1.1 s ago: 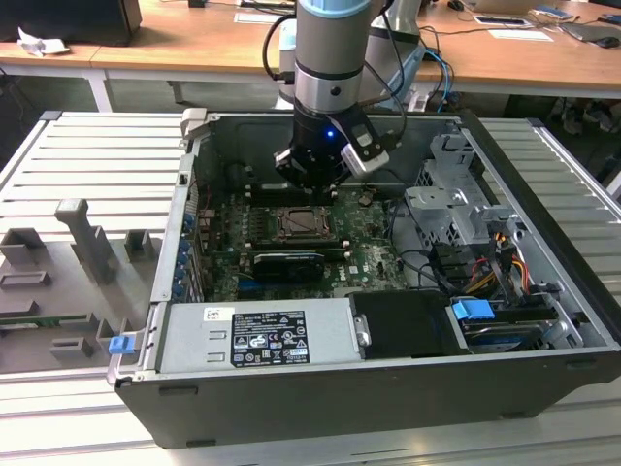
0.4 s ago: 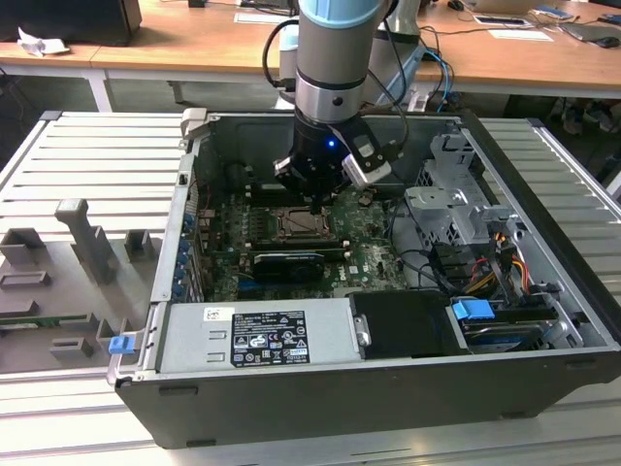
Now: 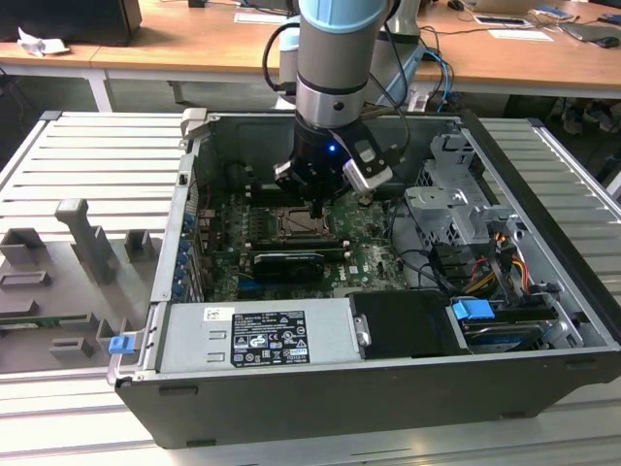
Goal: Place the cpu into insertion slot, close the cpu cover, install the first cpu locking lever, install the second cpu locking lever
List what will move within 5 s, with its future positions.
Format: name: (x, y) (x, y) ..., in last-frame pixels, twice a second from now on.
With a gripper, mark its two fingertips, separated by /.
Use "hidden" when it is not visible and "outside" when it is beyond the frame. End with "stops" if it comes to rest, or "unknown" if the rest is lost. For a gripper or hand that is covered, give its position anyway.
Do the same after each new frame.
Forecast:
gripper: (316, 217)/(316, 218) (317, 219)/(316, 219) (317, 223)/(316, 223) (315, 225)/(315, 225) (313, 225)/(312, 225) (303, 229)/(302, 229) (302, 229)/(301, 229) (297, 231)/(297, 231) (292, 235)/(292, 235) (290, 239)/(290, 239) (284, 238)/(284, 238)

